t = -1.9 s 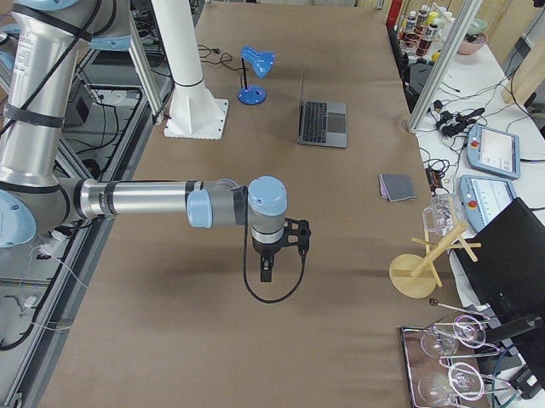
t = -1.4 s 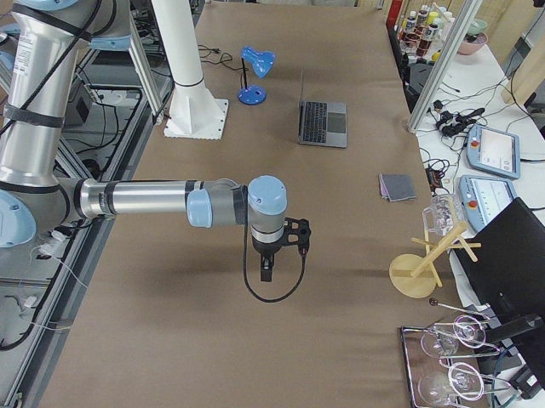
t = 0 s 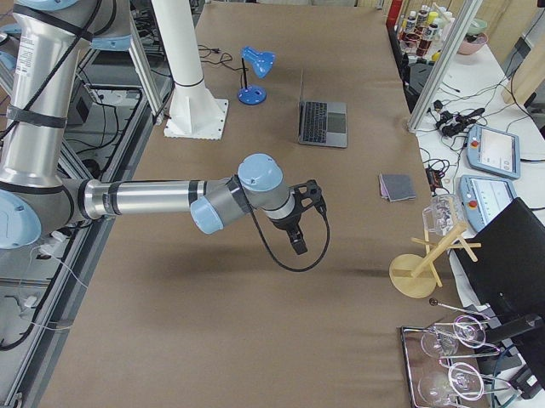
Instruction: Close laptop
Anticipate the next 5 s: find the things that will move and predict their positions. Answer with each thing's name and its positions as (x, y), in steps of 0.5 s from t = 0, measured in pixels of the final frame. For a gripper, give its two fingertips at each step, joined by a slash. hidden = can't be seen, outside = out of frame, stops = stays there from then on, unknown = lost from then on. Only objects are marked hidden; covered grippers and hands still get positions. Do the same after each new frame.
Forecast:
robot's left gripper: outside outside (327, 9)/(319, 15) (314, 37)/(307, 39) (300, 52)/(296, 52) (286, 64)/(286, 64) (281, 71)/(281, 71) (283, 73)/(283, 73) (288, 73)/(288, 73) (296, 71)/(296, 71) (302, 71)/(302, 71)
robot's right gripper: (294, 222)/(304, 249) (294, 216)/(302, 242) (294, 195)/(299, 219) (295, 161)/(295, 180) (283, 141)/(283, 144) (279, 125)/(279, 125) (282, 110)/(282, 110) (284, 106)/(284, 106) (286, 107)/(286, 107) (288, 107)/(288, 107) (295, 106)/(295, 106)

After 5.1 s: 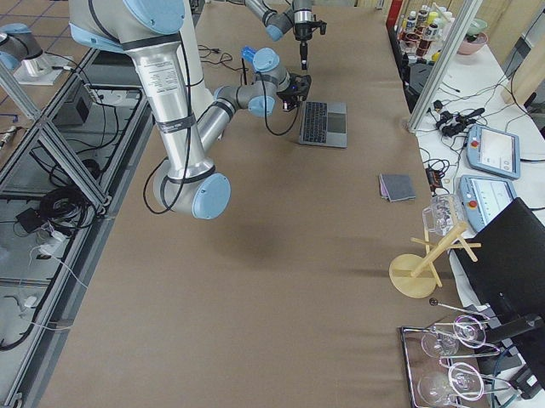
robot's left gripper: (304, 71)/(304, 71) (311, 70)/(311, 70) (319, 72)/(319, 72) (326, 76)/(326, 76) (331, 81)/(331, 81) (333, 89)/(333, 89) (329, 99)/(329, 99) (330, 94)/(330, 94) (329, 70)/(329, 70) (330, 30)/(328, 34) (324, 1)/(319, 8)
robot's right gripper: (297, 106)/(297, 106) (307, 108)/(307, 108) (316, 113)/(316, 113) (319, 118)/(319, 118) (323, 126)/(323, 126) (325, 136)/(325, 136) (323, 143)/(323, 143) (327, 134)/(327, 134) (329, 145)/(328, 148) (323, 182)/(322, 200) (293, 242)/(297, 268)

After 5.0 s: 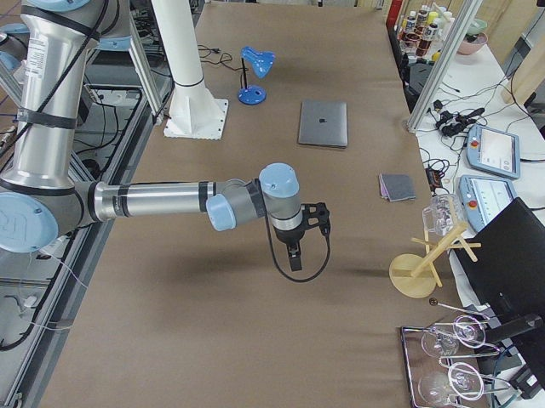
robot's left gripper: (323, 1)/(319, 7) outside outside stops
robot's right gripper: (293, 243)/(296, 269) (261, 277)/(262, 307) stops

